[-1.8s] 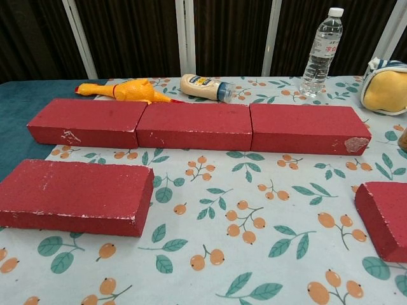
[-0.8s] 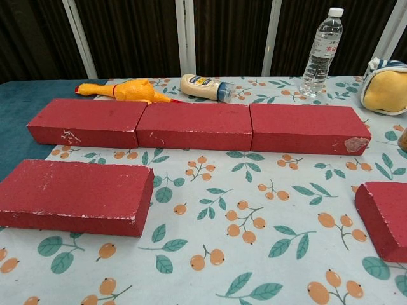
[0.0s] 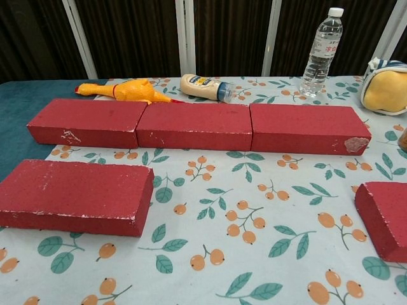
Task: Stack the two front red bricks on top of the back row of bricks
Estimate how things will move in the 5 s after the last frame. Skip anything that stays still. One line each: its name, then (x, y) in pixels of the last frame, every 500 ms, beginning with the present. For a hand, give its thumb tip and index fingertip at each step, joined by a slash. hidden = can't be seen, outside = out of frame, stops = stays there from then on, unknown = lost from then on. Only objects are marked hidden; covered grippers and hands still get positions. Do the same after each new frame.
red brick: (389, 219) (389, 219) (389, 217) (389, 217) (383, 172) (351, 93) (276, 83) (252, 96) (253, 102) (242, 109) (242, 106)
right robot hand: outside outside outside outside outside (382, 116)/(351, 63) (274, 98)/(264, 59) (249, 110)/(245, 74) (249, 115)/(245, 80) (240, 122)/(235, 86) (240, 118)/(235, 84)

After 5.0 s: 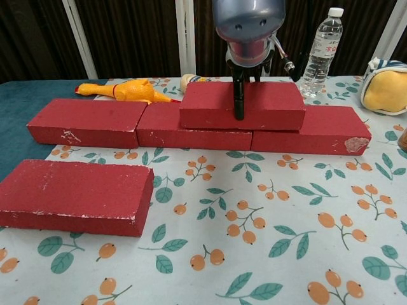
right robot hand: (240, 118)/(235, 84) (242, 119)/(237, 85) (242, 121)/(237, 86) (242, 121)/(238, 86) (242, 121)/(239, 86) (241, 122)/(239, 85) (238, 121)/(238, 84) (234, 119)/(234, 81) (228, 103)/(222, 64) outside outside

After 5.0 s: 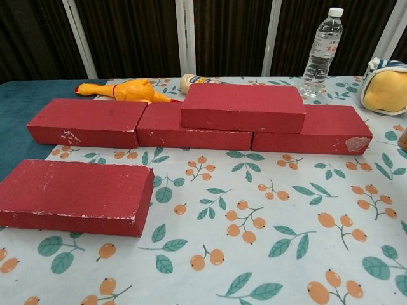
chipped red brick: (74, 197) (74, 197) (74, 197) (74, 197) (74, 197) (74, 197) (74, 197) (73, 196) (74, 173) (83, 116) (97, 72)
left robot hand: outside outside outside (10, 189)/(51, 128) (33, 210)/(87, 146) (45, 216)/(97, 154) (47, 221)/(98, 159) (43, 222)/(95, 162) (44, 196)/(94, 139) (54, 138)/(100, 85) (74, 86)/(113, 45)

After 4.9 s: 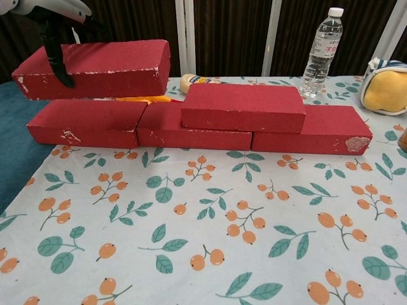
chipped red brick: (95, 71) (107, 77) (109, 85) (110, 91) (114, 95) (117, 98) (121, 100) (125, 102) stops
left robot hand: (71, 86)/(109, 43) (86, 88)/(125, 51) (89, 96)/(126, 61) (91, 103)/(126, 68) (95, 107)/(130, 72) (100, 109)/(133, 76) (104, 111)/(138, 77) (108, 112)/(141, 78) (110, 113)/(142, 79) stops

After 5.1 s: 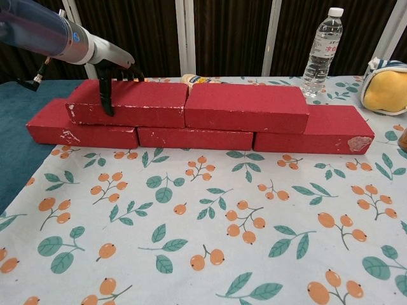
red brick: (246, 108) (247, 108) (247, 108) (249, 108) (251, 108) stops
left robot hand: (111, 115)/(142, 82) (111, 115)/(144, 81) (114, 114)/(146, 79) (116, 115)/(148, 81) (117, 116)/(149, 81) (115, 116)/(148, 81) (118, 117)/(150, 82) (120, 118)/(151, 83) (119, 118)/(150, 82) (119, 116)/(151, 82) (123, 116)/(154, 81)

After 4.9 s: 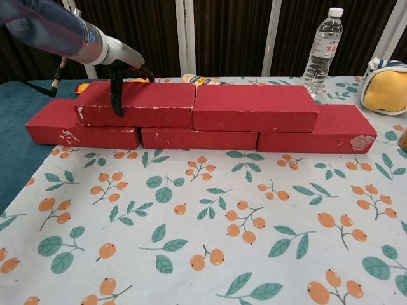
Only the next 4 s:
left robot hand: (121, 116)/(153, 81) (127, 115)/(160, 81) (121, 102)/(154, 66) (71, 83)/(104, 41) (34, 96)/(63, 71) (39, 114)/(67, 87) (52, 124)/(79, 97) (62, 126)/(85, 98) (34, 118)/(62, 92)

